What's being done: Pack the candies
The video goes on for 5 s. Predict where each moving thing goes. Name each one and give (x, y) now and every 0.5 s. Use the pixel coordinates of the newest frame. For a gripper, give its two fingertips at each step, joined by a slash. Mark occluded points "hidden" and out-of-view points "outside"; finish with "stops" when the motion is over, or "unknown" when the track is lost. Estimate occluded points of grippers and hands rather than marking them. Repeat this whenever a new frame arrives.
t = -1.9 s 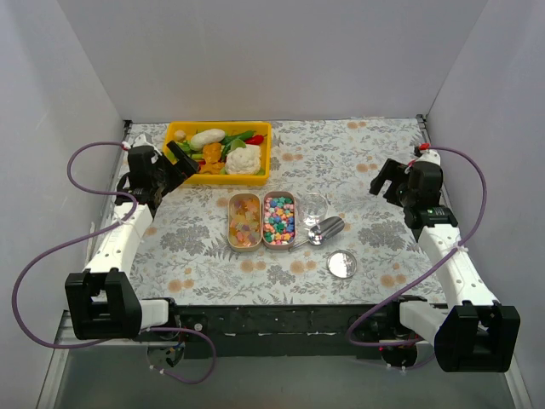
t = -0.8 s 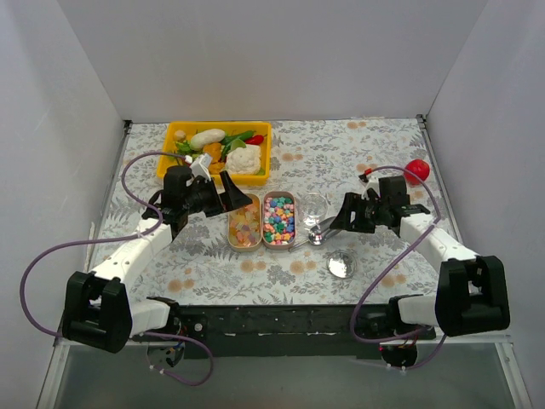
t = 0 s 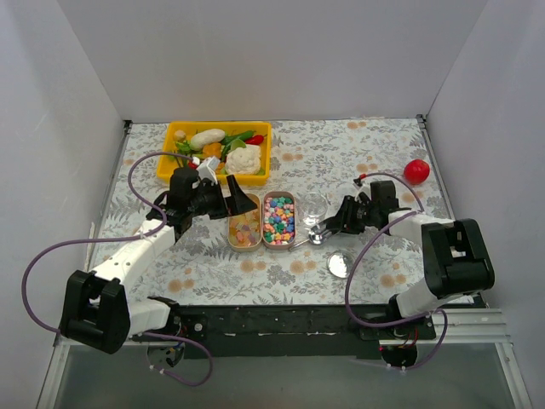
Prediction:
metal scoop: (323, 231) (323, 234) (321, 237) (320, 238) (320, 237) (319, 237) (318, 236) (307, 233) (278, 235) (260, 237) (242, 239)
robot's left gripper: (237, 209)/(257, 205) (252, 226)/(273, 227) (279, 223)/(301, 231) (295, 238)/(310, 248) (299, 242)/(310, 249) (301, 245)/(308, 250) (293, 239)/(306, 248) (300, 246)/(303, 247) (264, 248)/(267, 248) (232, 239)/(235, 239) (233, 239)/(236, 239)
robot's right gripper: (327, 226)/(332, 228) (328, 229)/(329, 229) (330, 235)/(331, 235) (327, 236)/(328, 237) (325, 235)/(326, 236) (322, 234)/(323, 234) (321, 235)/(322, 236) (319, 231)/(324, 240) (321, 208)/(335, 219) (324, 216)/(339, 227) (326, 228)/(341, 239)

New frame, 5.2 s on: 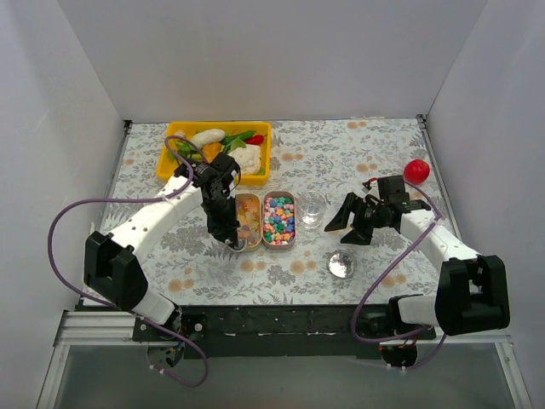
metal scoop: (233, 240) (237, 240) (239, 234) (236, 227) (236, 217) (240, 208) (243, 201) (245, 199) (253, 198) (276, 204) (300, 212)
tan tray of orange gummies: (244, 222) (244, 222) (244, 221) (241, 217) (241, 209) (242, 202) (243, 196) stops
robot's left gripper: (234, 246)/(237, 245) (238, 243)/(241, 242) (237, 243)/(240, 242) (235, 246)/(238, 245) (236, 235)/(239, 235) (237, 227)/(240, 227) (241, 222)/(244, 222) (244, 223)/(247, 223) (239, 217)/(242, 217) (267, 226)/(270, 227) (288, 239)/(291, 240)
robot's right gripper: (326, 228)/(340, 239) (327, 223)/(341, 234) (333, 220)/(348, 231) (336, 216)/(351, 227) (337, 216)/(352, 226) (337, 215)/(353, 225) (338, 215)/(353, 224) (311, 190)/(327, 193) (305, 188)/(321, 189) (327, 184)/(344, 190) (324, 194)/(338, 199)

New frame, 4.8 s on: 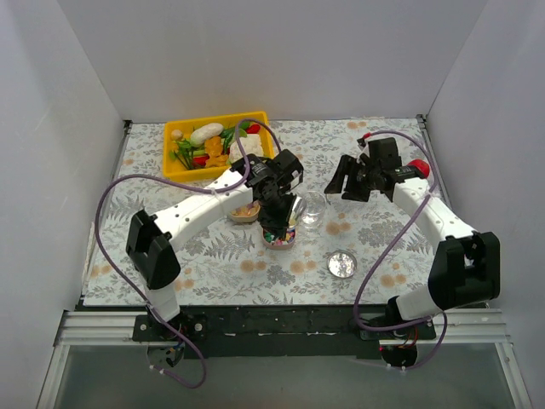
metal scoop: (295, 211) (312, 214) (310, 212) (311, 210) (313, 206) (311, 206) (306, 195) (244, 211) (227, 245) (230, 252) (228, 251)
robot's left gripper: (281, 237)/(284, 238) (300, 236)/(303, 236) (302, 235)/(305, 234) (302, 228)/(305, 227) (310, 220)/(313, 219) (304, 222)/(307, 220) (305, 207)/(307, 205) (242, 238)/(245, 237) (228, 270)/(230, 268) (229, 269)/(243, 263) (211, 247)/(237, 231)
robot's right gripper: (326, 190)/(342, 196) (320, 195)/(331, 198) (330, 185)/(343, 190) (353, 194)/(366, 202) (356, 199)/(369, 207) (360, 204)/(372, 212) (360, 206)/(372, 215) (354, 194)/(366, 201) (307, 203)/(322, 203) (297, 208)/(311, 207) (265, 230)/(285, 223)

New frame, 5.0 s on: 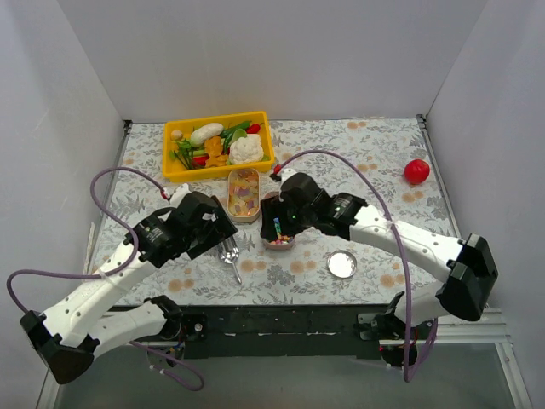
metal scoop: (228, 251) (223, 248) (230, 251) (239, 246) (251, 231) (266, 224) (275, 221) (279, 224) (285, 231) stops
robot's left gripper: (209, 244)/(234, 228) (173, 219)/(198, 194) (173, 217)/(199, 194) (190, 216)/(218, 198) (235, 214)/(253, 209) (243, 210)/(258, 206) (237, 194)/(263, 188) (220, 180)/(250, 173) (219, 189)/(249, 183) (219, 194)/(249, 189) (252, 191)/(266, 189)
robot's right gripper: (261, 234)/(282, 226) (233, 284)/(250, 273) (228, 272)/(235, 268) (254, 268)/(254, 268) (266, 250)/(266, 250) (279, 229)/(279, 229) (281, 228)/(281, 228) (296, 226)/(296, 226) stops

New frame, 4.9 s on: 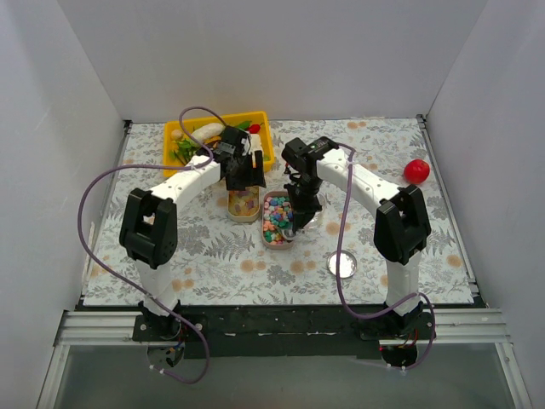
metal scoop: (285, 232) (285, 231) (284, 230) (281, 224) (276, 216) (277, 217) (279, 211) (283, 210) (292, 213) (304, 213) (316, 213)
robot's left gripper: (245, 189)/(264, 186) (267, 180)/(278, 177) (270, 193)/(277, 192) (272, 196)/(278, 195) (274, 196)/(278, 196) (274, 196)/(278, 195) (273, 192)/(277, 191) (272, 190)/(276, 189) (267, 191)/(271, 190) (264, 193)/(268, 192) (263, 196)/(266, 195)
robot's right gripper: (297, 231)/(297, 231) (296, 231)/(296, 231) (293, 230)/(293, 230) (294, 234)/(294, 234) (288, 228)/(288, 228) (287, 233)/(287, 233) (289, 229)/(289, 229) (294, 225)/(294, 225) (301, 228)/(301, 228) (318, 225)/(318, 225) (321, 229)/(321, 229)

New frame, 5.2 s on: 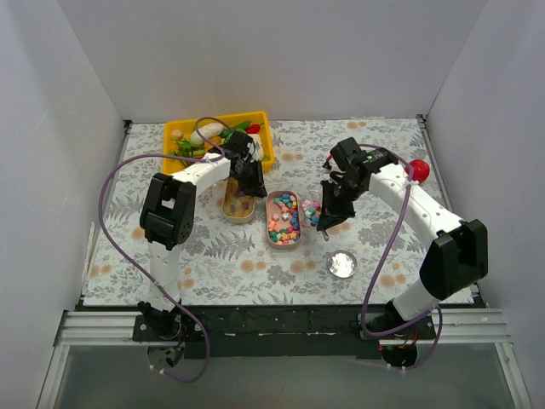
metal scoop: (315, 214) (316, 209) (316, 207) (315, 207) (313, 206) (308, 187) (287, 228) (287, 233) (289, 230) (290, 225) (291, 219)
robot's left gripper: (263, 196)/(266, 195) (262, 197)/(266, 196) (262, 197)/(265, 196) (262, 198)/(265, 197) (262, 198)/(265, 197) (258, 191)/(268, 189) (266, 179)/(277, 178) (277, 186)/(287, 187) (276, 186)/(287, 187) (281, 188)/(288, 189) (282, 188)/(288, 189)
robot's right gripper: (320, 229)/(320, 229) (317, 227)/(317, 227) (317, 222)/(317, 222) (314, 221)/(314, 221) (313, 217)/(313, 217) (310, 201)/(310, 201) (294, 239)/(294, 239) (293, 239)/(293, 239) (295, 235)/(295, 235) (297, 226)/(297, 226) (299, 221)/(299, 221)

